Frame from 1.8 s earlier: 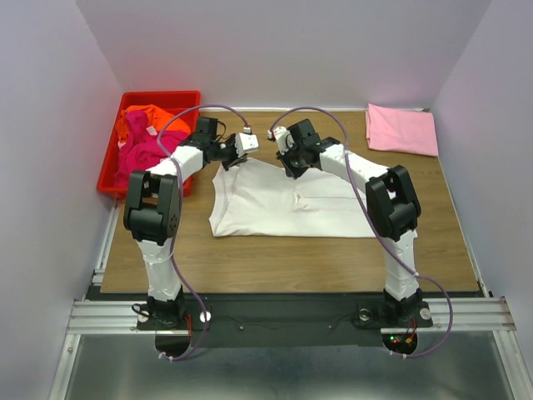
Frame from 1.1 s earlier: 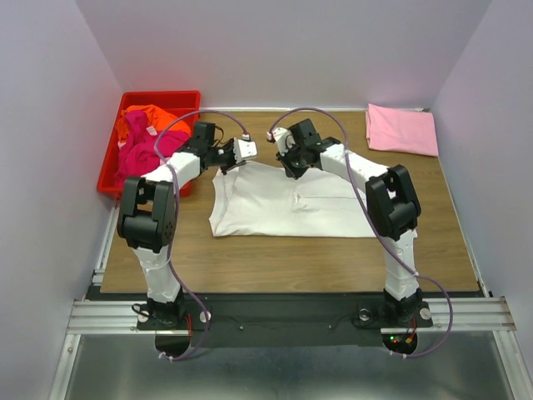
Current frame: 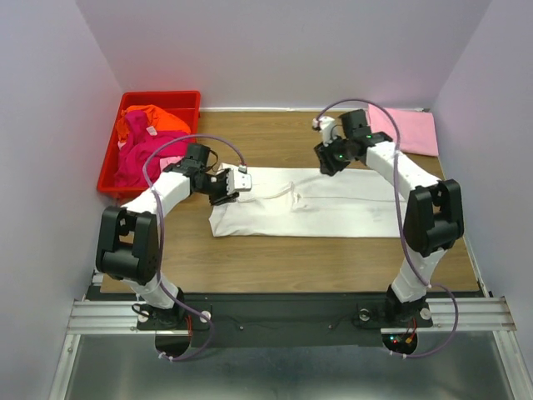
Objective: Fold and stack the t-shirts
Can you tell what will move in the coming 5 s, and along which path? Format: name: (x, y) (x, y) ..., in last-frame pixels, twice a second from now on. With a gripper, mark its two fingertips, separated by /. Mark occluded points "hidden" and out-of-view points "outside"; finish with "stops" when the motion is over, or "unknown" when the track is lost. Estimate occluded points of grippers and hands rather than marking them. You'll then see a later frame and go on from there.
white t-shirt with red Coca-Cola print: (311, 202) (311, 203) (305, 204) (295, 205) (291, 203) (282, 198) stops
left gripper: (212, 205)/(219, 202) (230, 202)/(236, 201) (242, 178)/(248, 178) (246, 153)/(251, 154) (250, 162)/(255, 162) (257, 150)/(263, 150) (252, 143)/(259, 140) (251, 151)/(258, 149) (249, 151)/(256, 151) stops
right gripper: (322, 173)/(331, 176) (341, 187)/(348, 187) (343, 199)/(350, 197) (334, 206)/(341, 203) (328, 217)/(335, 213) (306, 237)/(314, 232) (296, 172)/(305, 171) (291, 157)/(299, 157) (293, 155)/(300, 155) (293, 151)/(299, 152) (297, 149)/(302, 150)

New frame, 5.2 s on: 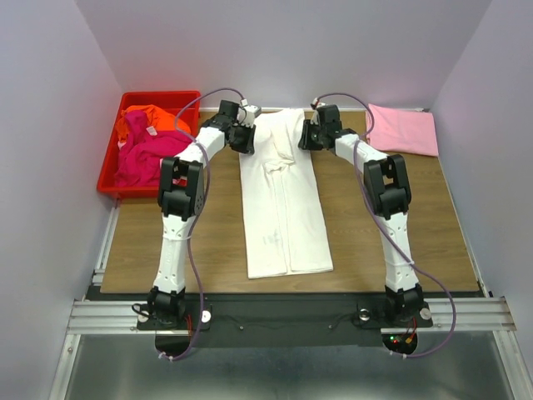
left gripper: (247, 153)/(253, 153) (248, 149)/(255, 149) (251, 146)/(258, 146) (239, 131)/(249, 118) (225, 120)/(238, 94) (231, 225)/(236, 210) (240, 270)/(242, 259) (251, 275)/(253, 264) (256, 278)/(257, 267) (254, 270)/(255, 266) (254, 261)/(255, 257)
right gripper: (299, 148)/(305, 149) (302, 147)/(308, 148) (307, 144)/(313, 147) (319, 128)/(327, 137) (333, 118)/(345, 134) (331, 206)/(342, 223) (325, 247)/(334, 262) (318, 257)/(321, 267) (313, 260)/(314, 269) (316, 263)/(316, 267) (315, 253)/(316, 257)

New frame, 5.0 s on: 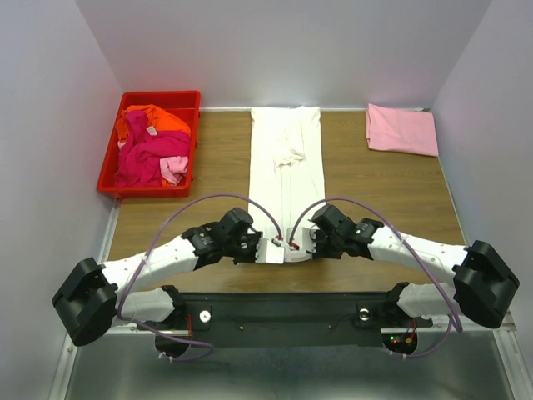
white t-shirt with red Coca-Cola print: (286, 187) (286, 170) (286, 163) (286, 160) stops
left gripper: (254, 261)/(255, 258) (249, 223)/(250, 219) (250, 189)/(251, 185) (251, 172)/(252, 169) (252, 168)/(253, 164) (250, 163)/(251, 157) (240, 179)/(242, 170) (244, 199)/(245, 190) (250, 209)/(251, 199) (249, 204)/(250, 199) (249, 202)/(250, 198)
right gripper: (315, 253)/(316, 258) (317, 219)/(318, 223) (313, 186)/(313, 189) (309, 169)/(310, 173) (307, 164)/(309, 167) (303, 153)/(312, 159) (308, 169)/(323, 178) (306, 191)/(320, 198) (306, 199)/(319, 205) (311, 201)/(316, 206) (311, 200)/(315, 204)

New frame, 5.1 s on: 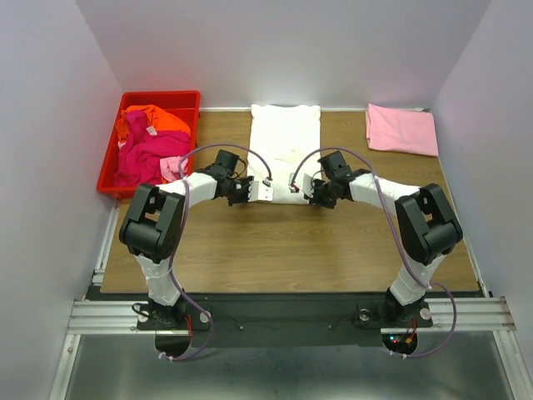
white t-shirt with red Coca-Cola print: (285, 156) (284, 155) (285, 178) (285, 200) (284, 198) (284, 195) (288, 223) (285, 243) stops
left gripper: (249, 202)/(250, 198) (245, 189)/(246, 186) (240, 201)/(240, 198) (234, 213)/(235, 210) (242, 178)/(244, 176) (248, 175)/(251, 174) (246, 206)/(249, 204) (248, 214)/(254, 212) (260, 211)/(269, 209) (268, 216)/(276, 215) (269, 217)/(277, 216)
right gripper: (311, 200)/(315, 203) (321, 189)/(322, 193) (324, 200)/(326, 204) (327, 211)/(329, 215) (325, 179)/(327, 182) (321, 176)/(324, 178) (321, 196)/(325, 198) (315, 210)/(321, 211) (298, 199)/(306, 196) stops

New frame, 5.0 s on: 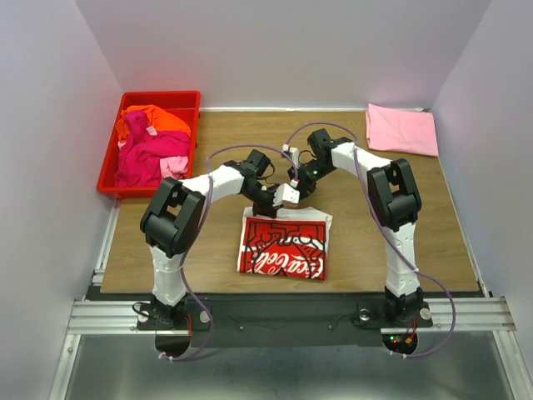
white t-shirt with red Coca-Cola print: (285, 243) (285, 243) (286, 239) (286, 238) (286, 238) (286, 238) (286, 238) (286, 238) (287, 235) (289, 233) (290, 231)
left gripper: (269, 217)/(277, 216) (272, 217)/(276, 216) (273, 206)/(277, 205) (274, 205)/(278, 204) (272, 206)/(277, 205) (270, 208)/(277, 205) (253, 225)/(266, 222) (252, 232)/(264, 228) (251, 223)/(261, 221) (251, 213)/(258, 211) (251, 205)/(257, 204)
right gripper: (296, 201)/(304, 198) (296, 206)/(302, 205) (297, 206)/(304, 205) (297, 203)/(305, 201) (303, 200)/(312, 197) (316, 202)/(325, 199) (320, 216)/(328, 212) (321, 217)/(329, 212) (325, 213)/(331, 210) (328, 210)/(332, 208) (328, 206)/(332, 205)

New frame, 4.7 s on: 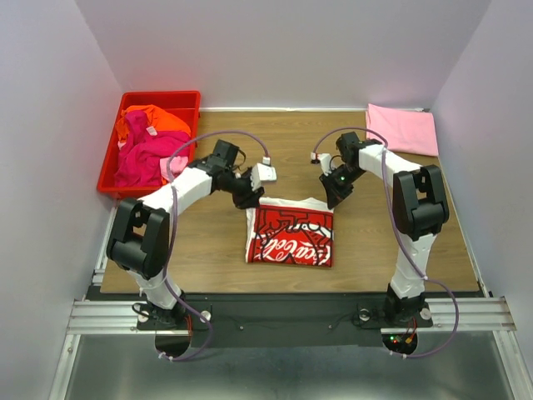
white t-shirt with red Coca-Cola print: (290, 232) (290, 231) (289, 229) (285, 225) (283, 216) (282, 210) (282, 210) (284, 206) (285, 202) stops
left gripper: (251, 208)/(257, 207) (252, 203)/(257, 202) (250, 200)/(254, 199) (242, 199)/(246, 197) (239, 193)/(245, 191) (241, 185)/(256, 180) (247, 198)/(269, 194) (248, 195)/(271, 192) (249, 198)/(273, 195) (251, 207)/(276, 204) (252, 215)/(279, 213)
right gripper: (329, 208)/(333, 207) (328, 205)/(332, 203) (325, 200)/(329, 199) (318, 194)/(322, 192) (313, 182)/(320, 180) (300, 170)/(318, 167) (286, 188)/(298, 195) (290, 189)/(301, 196) (293, 194)/(304, 201) (294, 202)/(304, 210) (296, 210)/(306, 217)

